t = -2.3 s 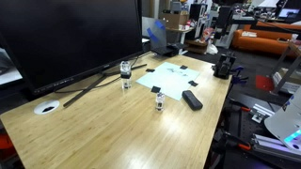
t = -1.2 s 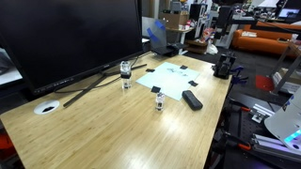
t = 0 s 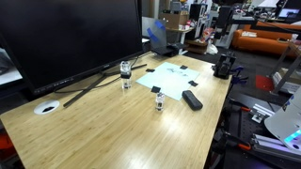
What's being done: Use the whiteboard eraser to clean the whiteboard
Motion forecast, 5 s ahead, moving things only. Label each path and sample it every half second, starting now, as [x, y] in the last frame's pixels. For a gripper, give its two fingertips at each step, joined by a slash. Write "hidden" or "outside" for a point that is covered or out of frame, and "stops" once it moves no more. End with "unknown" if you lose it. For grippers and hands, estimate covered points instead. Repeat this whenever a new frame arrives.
black whiteboard eraser: [192, 100] [192, 100] [192, 100] [192, 100] [192, 100] [192, 100] [192, 100] [192, 100] [192, 99] [190, 96] [185, 85]
gripper: [221, 35]/[217, 38] [217, 37]/[211, 40] [197, 57]/[186, 61] [195, 59]/[183, 62] [203, 75]/[192, 81] [205, 86]/[194, 93] [203, 87]/[192, 94] [200, 95]/[191, 102] [197, 101]/[191, 106] [194, 100]/[189, 104] [190, 89]/[184, 91]

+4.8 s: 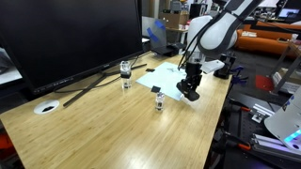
black whiteboard eraser: [188, 92] [182, 76] [177, 63] [176, 61] [174, 59] [173, 59] [171, 60] [168, 63] [166, 63] stops
gripper: [192, 94]/[187, 97] [185, 79]/[178, 79] [181, 66]/[173, 65] [177, 65]/[169, 63] [177, 64]/[169, 63] [176, 64]/[168, 63] [174, 65]/[167, 64] [171, 68]/[164, 66] [169, 66]/[163, 65] [167, 69]/[161, 67] [167, 69]/[161, 67]

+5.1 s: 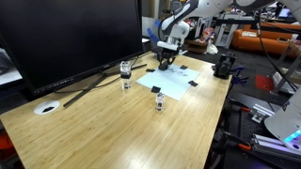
black whiteboard eraser: [165, 65] [166, 66] [169, 67] [172, 69] [174, 70] [175, 72] [178, 73] [181, 75] [184, 76] [186, 77] [188, 78]
gripper: [167, 69]/[161, 67] [167, 70]/[161, 68] [170, 71]/[165, 69] [173, 73]/[168, 71] [175, 74]/[169, 72] [177, 76]/[171, 73] [179, 77]/[172, 75] [184, 79]/[177, 77] [186, 80]/[179, 78] [188, 82]/[182, 79] [191, 83]/[184, 80]

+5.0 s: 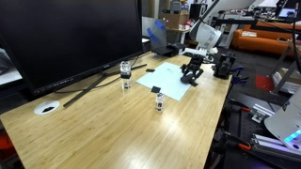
black whiteboard eraser: [188, 78] [188, 77] [179, 72] [169, 65] [165, 63] [165, 65] [167, 66] [169, 68] [171, 70] [174, 72] [179, 73]
gripper: [191, 83]/[184, 80] [191, 83]/[184, 80] [181, 76]/[175, 73] [171, 70]/[165, 67] [165, 67]/[159, 64] [166, 70]/[160, 67] [168, 71]/[162, 68] [171, 73]/[165, 71] [173, 75]/[166, 73] [177, 77]/[170, 76] [183, 77]/[176, 76]

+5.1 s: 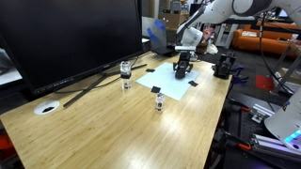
black whiteboard eraser: [181, 73] [186, 75] [189, 77] [188, 77] [188, 79] [192, 80] [191, 80] [184, 78] [181, 77] [184, 80] [183, 76]
gripper: [184, 78]/[177, 77] [189, 80]/[182, 79] [192, 82]/[185, 81] [191, 82]/[183, 81] [192, 84]/[184, 84] [199, 84]/[191, 86] [199, 84]/[192, 87] [187, 82]/[180, 82] [185, 82]/[178, 82] [187, 83]/[180, 82] [189, 84]/[182, 84]

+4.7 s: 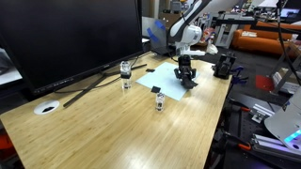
black whiteboard eraser: [186, 81] [181, 74] [177, 71] [174, 70] [175, 70] [175, 71] [174, 71] [174, 71] [173, 70] [174, 70] [176, 71]
gripper: [191, 85]/[183, 85] [185, 81]/[177, 80] [180, 75]/[173, 73] [177, 75]/[170, 73] [177, 75]/[171, 73] [180, 73]/[170, 69] [177, 73]/[166, 69] [179, 73]/[168, 69] [177, 74]/[169, 71] [176, 74]/[170, 72] [180, 74]/[174, 73]

